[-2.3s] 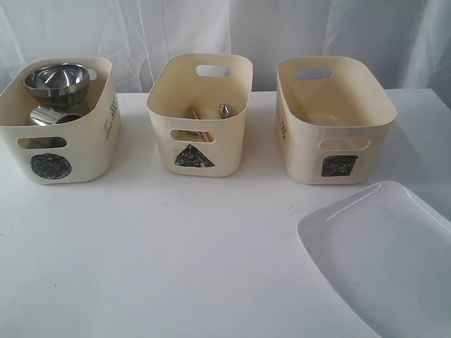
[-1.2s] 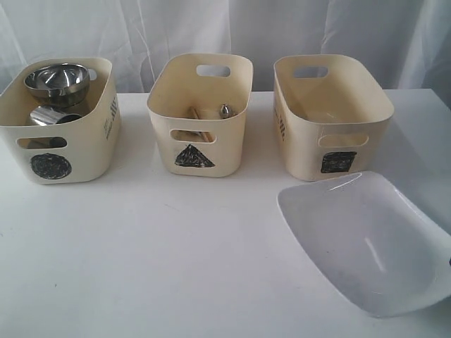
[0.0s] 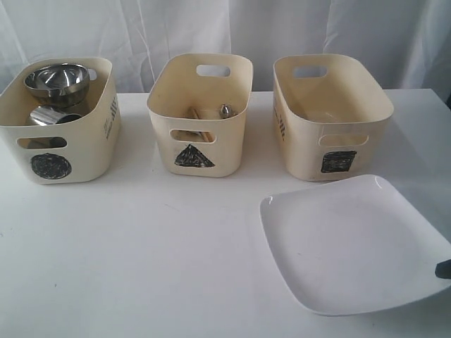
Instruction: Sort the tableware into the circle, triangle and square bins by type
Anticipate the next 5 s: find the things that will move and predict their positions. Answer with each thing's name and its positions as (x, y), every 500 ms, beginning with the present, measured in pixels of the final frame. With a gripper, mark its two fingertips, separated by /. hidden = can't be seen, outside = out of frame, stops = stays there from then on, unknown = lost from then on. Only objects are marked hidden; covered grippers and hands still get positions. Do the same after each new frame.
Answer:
white square plate: (354, 244) (352, 253) (364, 253) (343, 263) (331, 272) (316, 272) (308, 259) (318, 190) (342, 90) (362, 22) (375, 19)
robot's right gripper: (435, 277)/(436, 280) (434, 281)/(436, 284) outside (440, 267)/(443, 268) (406, 289)/(418, 299) (386, 281)/(397, 294) (387, 270)/(388, 272) (397, 204)/(398, 205) (447, 48)/(448, 50) (430, 15)/(432, 16) outside

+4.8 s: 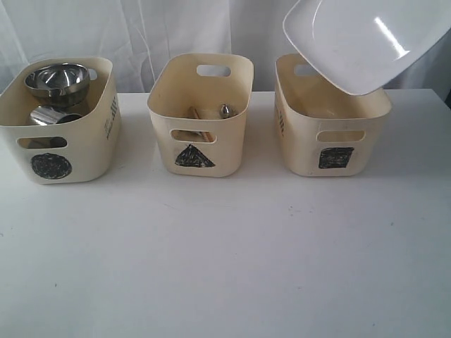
white square plate: (370, 11) (383, 32) (351, 72) (350, 90) (350, 94) stops
robot's right gripper: outside outside (407, 26)/(409, 26) (387, 7)/(410, 10) outside outside outside outside outside outside outside

